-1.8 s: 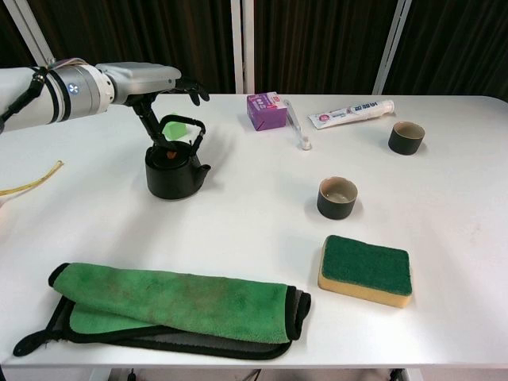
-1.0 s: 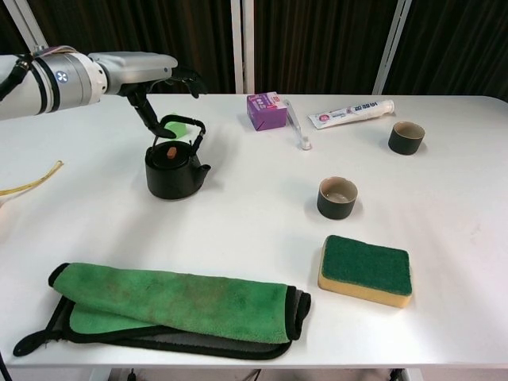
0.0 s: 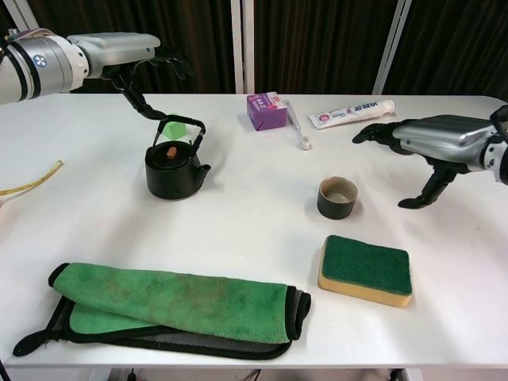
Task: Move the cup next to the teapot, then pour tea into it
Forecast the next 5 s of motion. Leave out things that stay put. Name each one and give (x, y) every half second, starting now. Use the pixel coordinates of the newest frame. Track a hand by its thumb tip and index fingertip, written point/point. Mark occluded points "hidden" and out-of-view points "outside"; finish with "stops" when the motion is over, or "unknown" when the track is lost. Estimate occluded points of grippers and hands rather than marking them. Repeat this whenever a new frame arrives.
small dark teacup: (337, 198) (337, 198) (337, 198) (337, 195) (314, 187) (286, 183) (273, 183) stops
left robot hand: (166, 117)/(184, 78) (161, 117)/(179, 78) (158, 117)/(177, 79) (157, 118)/(174, 80) (155, 116)/(173, 78) (147, 102)/(163, 64) (144, 97)/(160, 60) (144, 98)/(160, 60) (174, 113)/(186, 83) (184, 123)/(180, 107) (183, 126)/(169, 113)
right robot hand: (399, 205)/(353, 141) (358, 214)/(315, 154) (345, 215)/(313, 173) (343, 211)/(321, 177) (321, 203)/(301, 170) (294, 199)/(273, 166) (284, 199)/(252, 152) (314, 186)/(275, 127) (506, 139)/(467, 79) outside outside

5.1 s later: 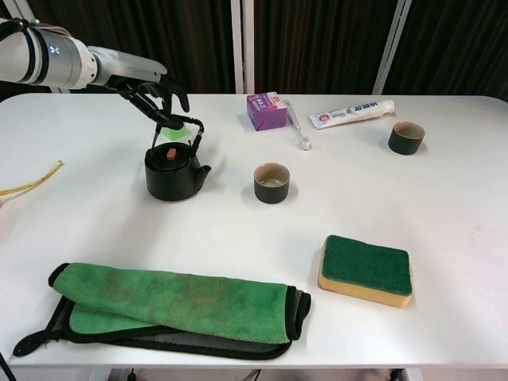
black teapot: (175, 165) (175, 167) (175, 169) (175, 169) (175, 169) (175, 169) (175, 169) (175, 169) (175, 169) (173, 171) (170, 174)
left robot hand: (183, 126)/(167, 113) (169, 123)/(155, 113) (157, 135)/(151, 122) (166, 139)/(169, 126) (178, 145)/(171, 135) (182, 151)/(167, 141) (182, 154)/(162, 143) (181, 158)/(158, 146) (182, 161)/(155, 147) (184, 159)/(156, 145) (187, 156)/(158, 142)

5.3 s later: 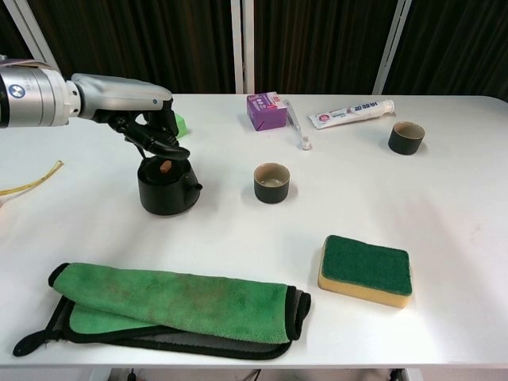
black teapot: (167, 178) (165, 172) (169, 140) (171, 130) (167, 120) (163, 113) (171, 113) (193, 118) (218, 126) (230, 132) (235, 134)
left robot hand: (189, 154)/(159, 141) (191, 150)/(160, 136) (205, 113)/(171, 100) (202, 104)/(164, 92) (198, 96)/(160, 83) (191, 97)/(158, 81) (201, 100)/(168, 84) (223, 105)/(190, 89) (251, 115)/(218, 99) (263, 123)/(232, 107) (269, 127)/(239, 111)

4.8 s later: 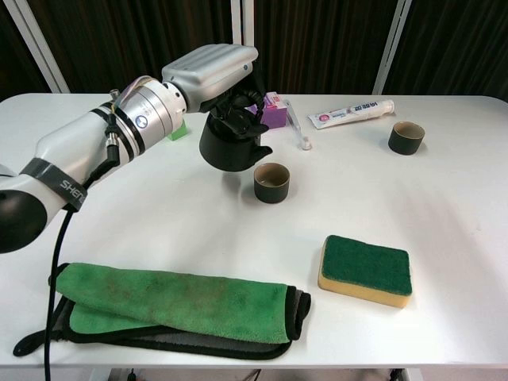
black teapot: (234, 136) (237, 133) (237, 131) (236, 129) (236, 126) (237, 126) (234, 123) stops
left robot hand: (268, 128)/(237, 113) (271, 126)/(242, 110) (271, 127)/(243, 109) (271, 126)/(244, 107) (273, 122)/(245, 104) (276, 122)/(248, 103) (272, 120)/(245, 101) stops

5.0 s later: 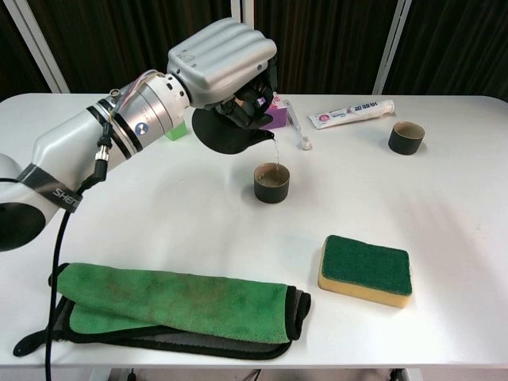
black teapot: (232, 121) (229, 118) (226, 115) (225, 113) (225, 114) (221, 113) (211, 102) (164, 115) (133, 137) (131, 156) (129, 160)
left robot hand: (271, 118)/(245, 99) (269, 116)/(242, 97) (268, 113)/(240, 94) (267, 112)/(239, 92) (267, 111)/(239, 91) (261, 103)/(229, 85) (244, 80)/(206, 68) (191, 91)/(154, 81) (158, 118)/(121, 108) (156, 140)/(121, 129) (154, 144)/(118, 132)

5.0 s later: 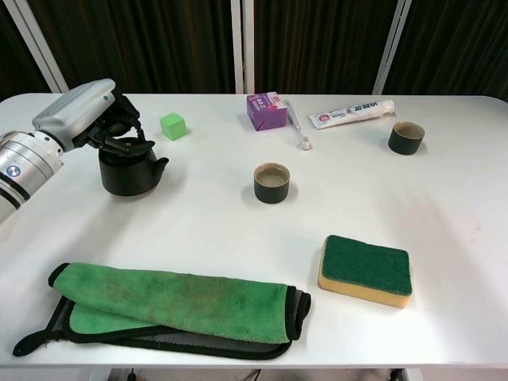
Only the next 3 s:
left robot hand: (154, 144)/(118, 132) (155, 148)/(119, 134) (160, 146)/(123, 136) (164, 140)/(128, 136) (164, 135)/(133, 134) (156, 119)/(136, 121) (87, 61)/(107, 38)

